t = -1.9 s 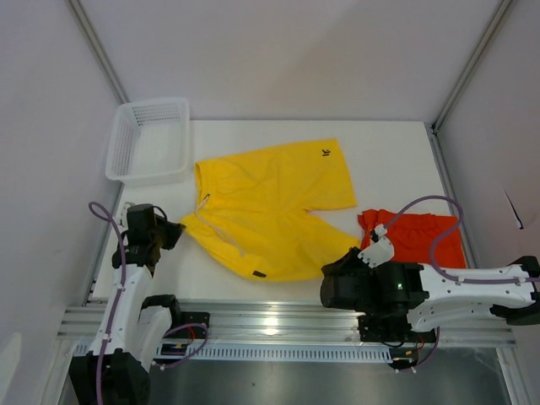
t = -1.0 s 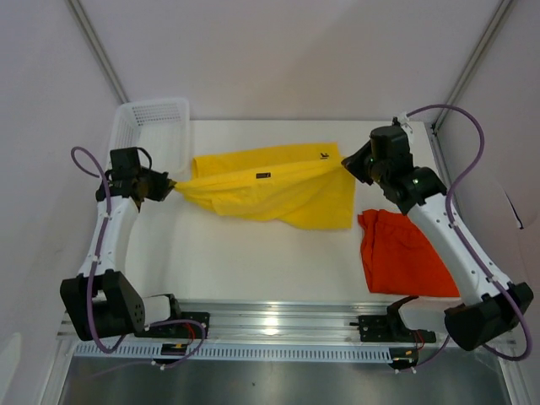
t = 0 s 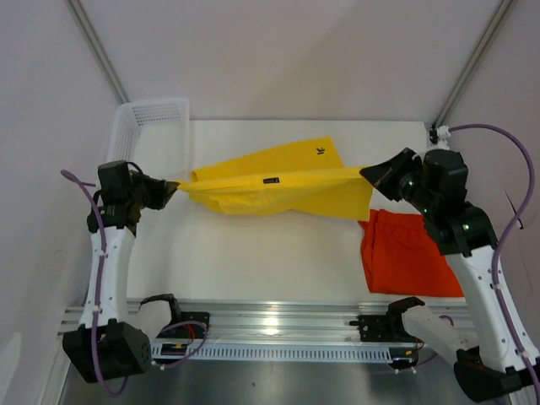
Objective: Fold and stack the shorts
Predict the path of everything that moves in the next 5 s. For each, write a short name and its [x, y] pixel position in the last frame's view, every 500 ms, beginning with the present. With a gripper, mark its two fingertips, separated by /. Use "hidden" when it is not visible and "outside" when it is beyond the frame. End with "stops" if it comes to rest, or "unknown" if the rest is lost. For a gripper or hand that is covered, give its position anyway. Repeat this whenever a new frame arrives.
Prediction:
yellow shorts: [283, 181] [287, 198] [280, 190] [272, 180] [268, 176] [271, 175] [291, 174] [292, 185] [292, 197] [288, 186] [281, 171]
robot's left gripper: [176, 185]/[176, 185] [179, 206]/[179, 206] [175, 204]/[175, 204] [172, 178]/[172, 178] [181, 156]/[181, 156] [189, 146]/[189, 146] [193, 171]/[193, 171] [189, 199]/[189, 199] [193, 202]/[193, 202] [194, 179]/[194, 179] [187, 153]/[187, 153]
robot's right gripper: [364, 170]/[364, 170] [365, 181]/[365, 181] [345, 158]/[345, 158] [336, 134]/[336, 134] [334, 137]/[334, 137] [341, 145]/[341, 145] [364, 157]/[364, 157] [377, 200]/[377, 200] [368, 166]/[368, 166] [354, 146]/[354, 146] [349, 126]/[349, 126]

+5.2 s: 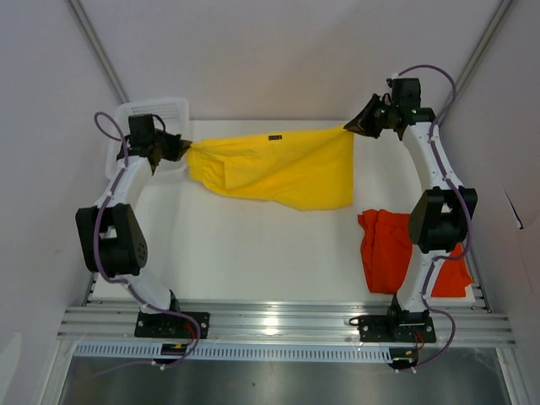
yellow shorts: [277, 168] [276, 167] [276, 167] [275, 166] [279, 169] [283, 172] [282, 174] [282, 176] [282, 176] [282, 176] [284, 181]
robot's left gripper: [190, 144]/[190, 144] [204, 134]/[207, 113] [202, 129]/[209, 105] [211, 144]/[223, 122] [209, 172]/[223, 152] [202, 189]/[220, 170] [192, 196]/[210, 178] [184, 200]/[204, 182] [185, 206]/[205, 189] [188, 210]/[208, 193] [188, 210]/[209, 194]
robot's right gripper: [347, 128]/[347, 128] [342, 130]/[354, 144] [338, 142]/[349, 153] [300, 167]/[300, 168] [330, 197]/[331, 197] [297, 147]/[302, 149] [251, 172]/[263, 183] [234, 185]/[248, 195] [253, 199]/[273, 193] [270, 210]/[283, 194] [274, 205]/[275, 202]

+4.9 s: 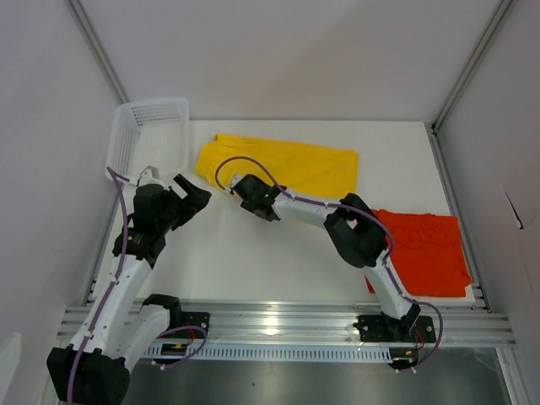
yellow shorts: [282, 176] [293, 195] [293, 202] [293, 203] [295, 216] [301, 221] [302, 220] stops
robot's left gripper: [188, 210]/[208, 194] [189, 211]/[209, 195] [188, 223]/[207, 206] [192, 227]/[203, 210] [190, 220]/[203, 203] [197, 232]/[211, 218] [195, 234]/[207, 219] [193, 232]/[205, 218] [195, 232]/[207, 218] [207, 233]/[219, 219] [214, 228]/[225, 214]
robot's right gripper: [271, 208]/[277, 197] [293, 226]/[293, 226] [268, 235]/[281, 218] [239, 195]/[240, 195] [255, 223]/[255, 223] [249, 237]/[268, 231] [216, 234]/[240, 221] [234, 239]/[255, 228] [243, 236]/[255, 232] [234, 227]/[253, 224] [230, 220]/[249, 217]

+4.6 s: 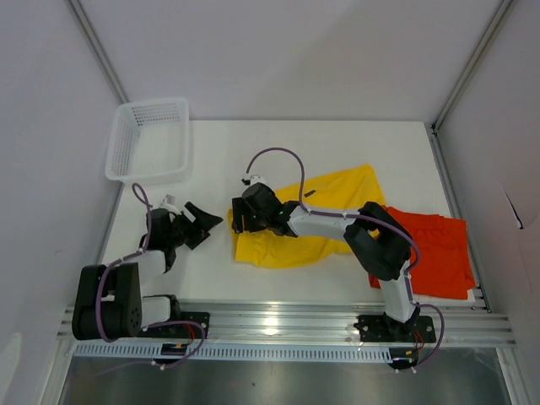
robot's left gripper: [209, 233]/[221, 219] [216, 226]/[226, 214] [217, 224]/[228, 212] [216, 228]/[228, 215] [217, 233]/[229, 220] [222, 238]/[235, 227] [229, 232]/[238, 223] [230, 230]/[237, 221] [230, 233]/[239, 225] [232, 232]/[239, 227] [234, 224]/[234, 224]
robot's right gripper: [234, 226]/[252, 223] [232, 222]/[249, 219] [228, 224]/[250, 221] [237, 220]/[252, 217] [248, 225]/[249, 225] [245, 227]/[246, 227] [246, 224]/[247, 224] [246, 224]/[246, 224] [244, 225]/[244, 225] [242, 226]/[242, 226] [241, 219]/[249, 219]

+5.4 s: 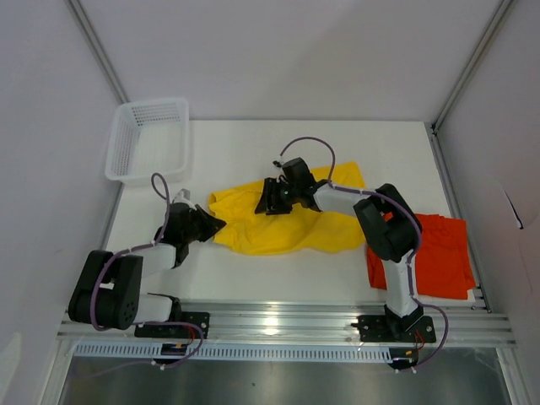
yellow shorts: [289, 211] [269, 206] [264, 204] [262, 203] [262, 202] [263, 202] [263, 202] [267, 199] [265, 197] [266, 199] [272, 207]
robot's left gripper: [223, 223]/[223, 223] [196, 221]/[196, 221] [188, 219]/[188, 219] [186, 218]/[187, 217] [186, 217]/[186, 217] [186, 217]/[186, 217] [186, 217]/[186, 217] [194, 206]/[194, 206] [189, 200]/[189, 200] [190, 199]/[190, 199] [202, 188]/[202, 188]
robot's right gripper: [256, 212]/[266, 213] [281, 214]/[290, 216] [305, 213]/[319, 218] [336, 214]/[352, 220] [342, 219]/[344, 220] [352, 225]/[352, 225] [348, 217]/[357, 223] [313, 201]/[313, 201] [269, 202]/[269, 202] [268, 221]/[268, 221] [268, 236]/[268, 236]

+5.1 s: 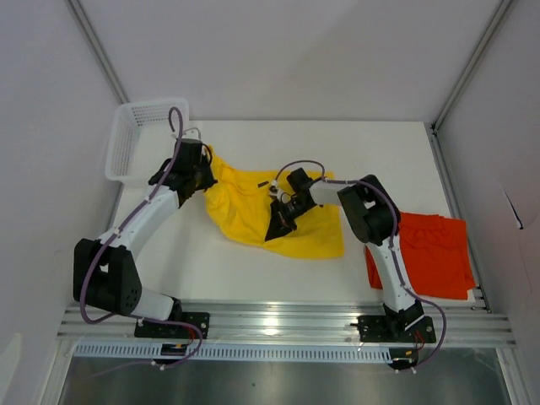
yellow shorts: [273, 208] [272, 224] [269, 221] [271, 220] [275, 223] [279, 224] [284, 227] [286, 229] [292, 229] stops
robot's left gripper: [210, 179]/[210, 179] [222, 181]/[222, 181] [217, 179]/[217, 179] [223, 179]/[223, 180] [254, 188]/[255, 188] [256, 184]/[256, 184] [253, 181]/[253, 181] [261, 183]/[261, 184] [274, 194]/[274, 194] [291, 200]/[291, 200] [302, 218]/[302, 218]
robot's right gripper: [267, 242]/[267, 242] [244, 248]/[244, 248] [239, 238]/[239, 238] [233, 236]/[233, 236] [231, 235]/[231, 235] [238, 229]/[240, 231] [266, 195]/[274, 204] [327, 212]/[328, 212] [333, 220]/[333, 220] stops

